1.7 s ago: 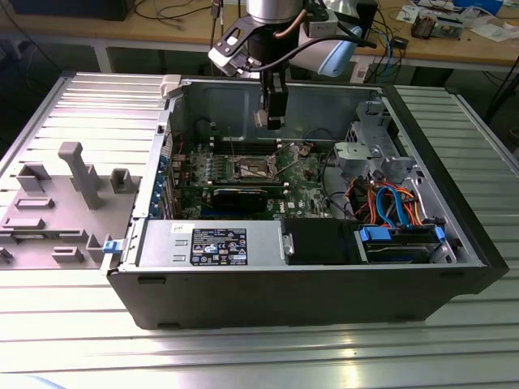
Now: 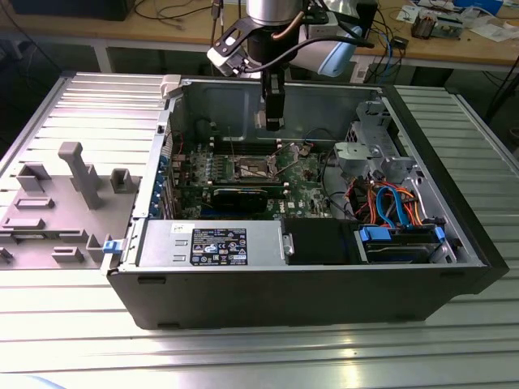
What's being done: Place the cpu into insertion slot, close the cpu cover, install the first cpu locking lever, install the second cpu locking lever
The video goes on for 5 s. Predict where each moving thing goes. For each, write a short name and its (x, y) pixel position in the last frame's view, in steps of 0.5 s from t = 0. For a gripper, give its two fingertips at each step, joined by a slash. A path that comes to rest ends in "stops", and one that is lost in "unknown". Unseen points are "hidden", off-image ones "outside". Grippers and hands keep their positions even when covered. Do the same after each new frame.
silver square CPU: (264, 120) (264, 120) (264, 120) (264, 120) (264, 122) (263, 124) (263, 127) (262, 129) (262, 130) stops
gripper: (272, 130)/(270, 115) (272, 131)/(270, 115) (272, 131)/(270, 115) (272, 131)/(270, 115) (271, 132)/(270, 117) (270, 136)/(268, 121) (270, 137)/(267, 121) (270, 138)/(267, 122) (270, 138)/(267, 122) (270, 139)/(267, 124) (269, 144)/(266, 128)

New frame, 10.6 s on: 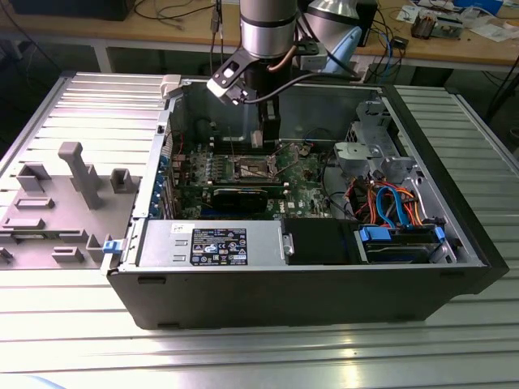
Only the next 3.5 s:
silver square CPU: (260, 139) (259, 140) (258, 141) (257, 142) (257, 144) (255, 147) (253, 151) (253, 151)
gripper: (268, 149)/(265, 134) (267, 150)/(264, 135) (265, 151)/(262, 135) (265, 152)/(262, 136) (264, 153)/(262, 138) (263, 156)/(261, 141) (260, 161)/(258, 145) (260, 161)/(258, 145)

